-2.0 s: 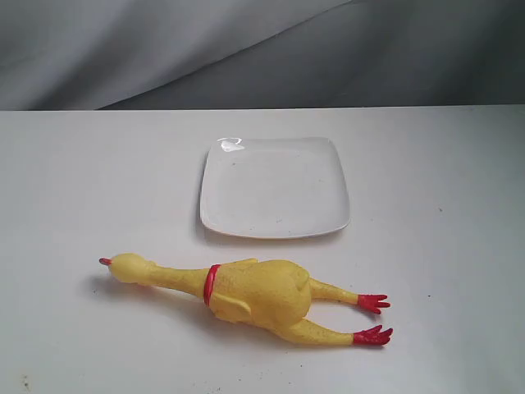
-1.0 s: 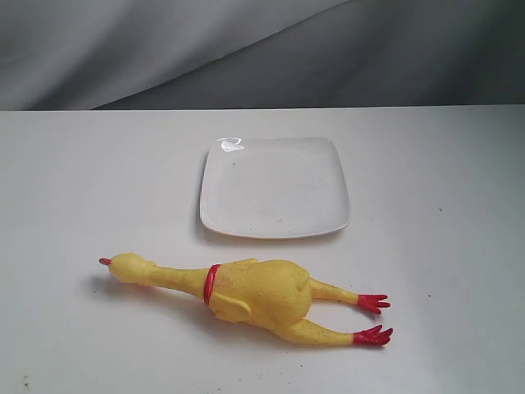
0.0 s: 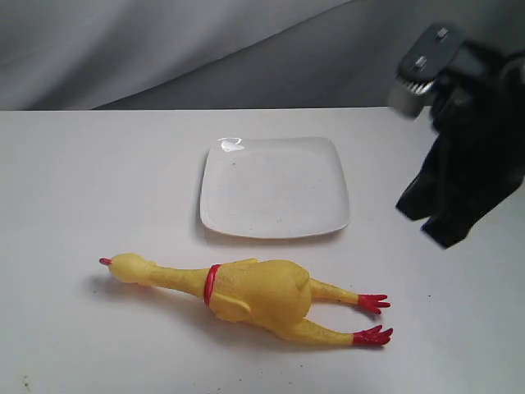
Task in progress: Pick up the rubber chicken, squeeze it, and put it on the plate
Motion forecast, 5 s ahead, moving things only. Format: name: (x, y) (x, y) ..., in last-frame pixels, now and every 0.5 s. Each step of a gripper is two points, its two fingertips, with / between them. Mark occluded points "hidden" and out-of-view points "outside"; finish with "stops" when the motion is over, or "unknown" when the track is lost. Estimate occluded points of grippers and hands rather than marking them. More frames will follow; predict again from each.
yellow rubber chicken: (254, 295) (254, 295) (252, 294) (258, 289) (292, 233) (308, 209) (296, 214) (290, 219) stops
robot's left gripper: outside outside outside outside outside outside outside outside outside (165, 155)/(181, 287) (209, 154)/(251, 270)
robot's right gripper: (408, 212)/(408, 211) (314, 335)/(328, 294) (301, 351)/(315, 315) (309, 340)/(316, 322) (332, 255)/(337, 243) (372, 215)/(377, 204) (348, 226)/(352, 215) (345, 227)/(349, 217) stops

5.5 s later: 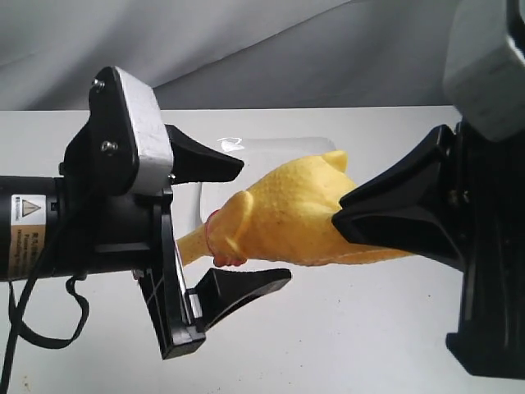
yellow rubber chicken: (289, 220) (293, 233) (289, 226) (289, 238) (287, 227) (289, 239) (289, 240) (292, 219) (308, 106) (267, 105) (284, 121)
robot's left gripper: (243, 171)/(285, 276) (266, 229)/(275, 268) (262, 202)/(291, 324) (265, 231)/(275, 269) (258, 205)/(289, 316) (265, 233)/(275, 270) (263, 231)/(276, 272) (263, 225)/(283, 293) (137, 65)/(215, 160) outside/(19, 28) outside/(16, 25)
robot's right gripper: (344, 226)/(347, 216) (346, 236)/(349, 225) (344, 228)/(347, 218) (343, 231)/(346, 221) (341, 227)/(344, 217) (341, 231)/(344, 221) (340, 229)/(343, 220) (340, 231)/(344, 222) (345, 116)/(351, 107) (284, 116)/(288, 111) (299, 135)/(303, 132)

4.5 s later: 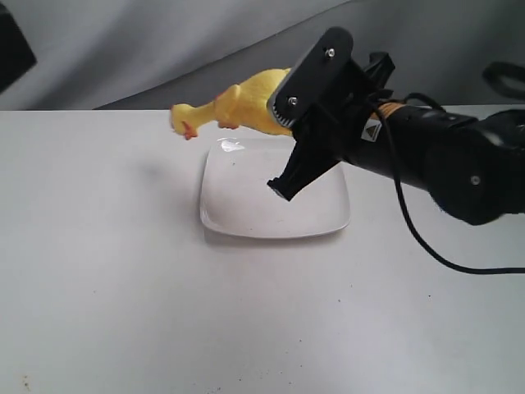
yellow rubber chicken: (267, 105) (284, 121) (298, 175) (292, 187) stops
robot's left gripper: outside/(19, 28) outside/(16, 25) outside/(35, 55) outside/(23, 31) outside stops
robot's right gripper: (284, 116)/(288, 111) (299, 135)/(303, 132) (302, 204)/(308, 198) (306, 191)/(322, 174) outside outside outside outside outside outside outside

